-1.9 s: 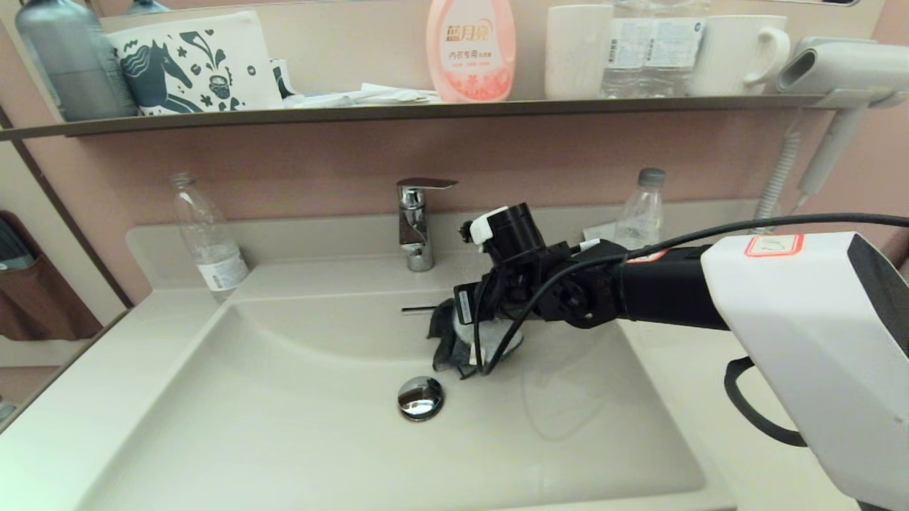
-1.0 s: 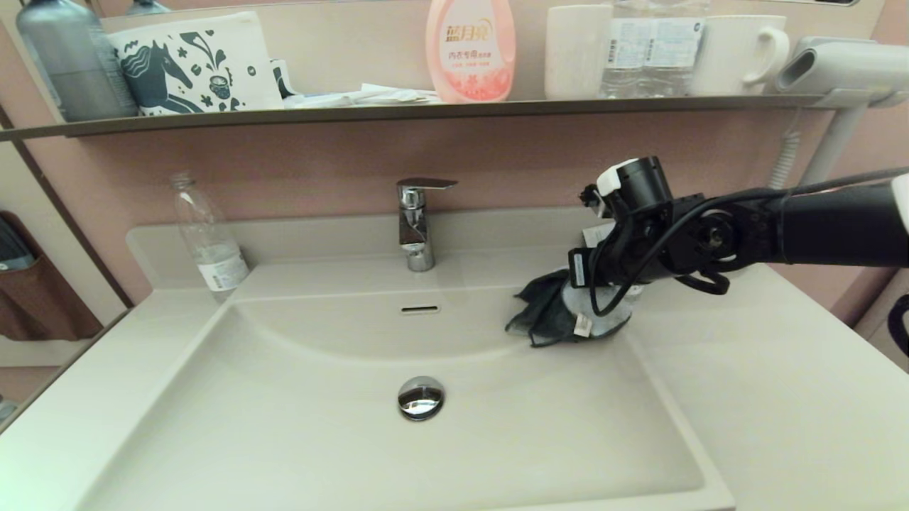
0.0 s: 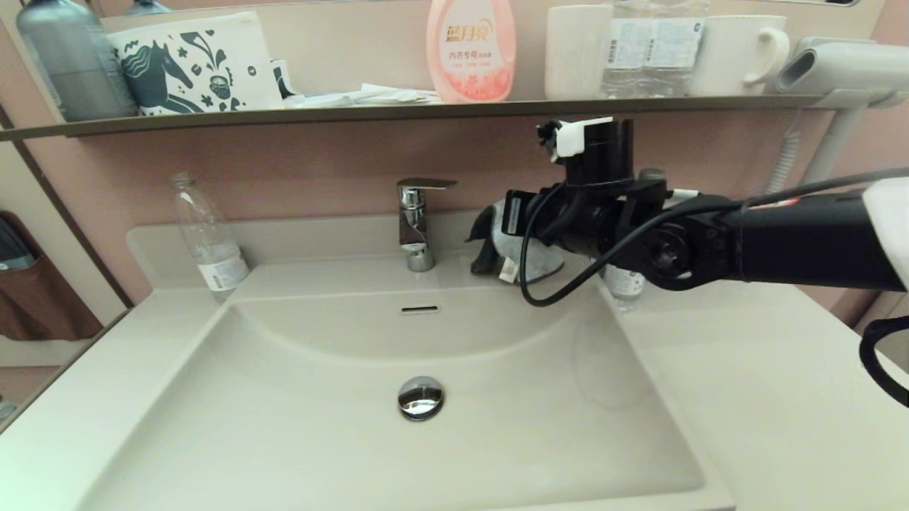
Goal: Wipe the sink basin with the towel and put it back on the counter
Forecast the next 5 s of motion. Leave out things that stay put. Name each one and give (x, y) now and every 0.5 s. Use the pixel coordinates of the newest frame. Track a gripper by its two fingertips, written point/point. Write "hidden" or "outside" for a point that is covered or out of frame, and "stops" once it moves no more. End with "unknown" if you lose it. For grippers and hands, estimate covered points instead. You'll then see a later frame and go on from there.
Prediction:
gray and light blue towel: (516, 244) (490, 256) (480, 271) (512, 266) (568, 267) (535, 274) (501, 282) (486, 286) (545, 275) (558, 276) (565, 277)
robot's right gripper: (504, 202)/(506, 203) (472, 213)/(474, 213) (464, 258)/(466, 258) (504, 258)/(506, 258) (558, 264)/(560, 264) (538, 255)/(540, 255) (462, 270)/(464, 270) (475, 267)/(477, 267) (535, 265)/(537, 265) (561, 269)/(563, 269) (545, 249)/(547, 249)

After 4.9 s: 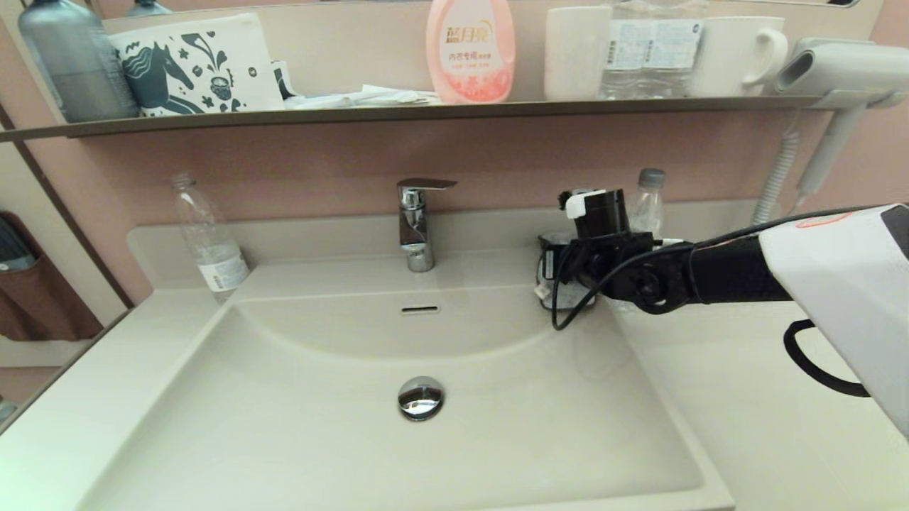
gray and light blue towel: (570, 277) (511, 273) (497, 282) (606, 306) (733, 331) (837, 359) (843, 390) stops
robot's right gripper: (550, 252)/(552, 252) (489, 257)/(491, 257) (471, 263)/(472, 262) (509, 236)/(511, 236) (706, 250)/(709, 250) (846, 319)/(850, 319) (825, 333)/(855, 343) (820, 287)/(898, 316) (847, 286)/(865, 293) outside outside

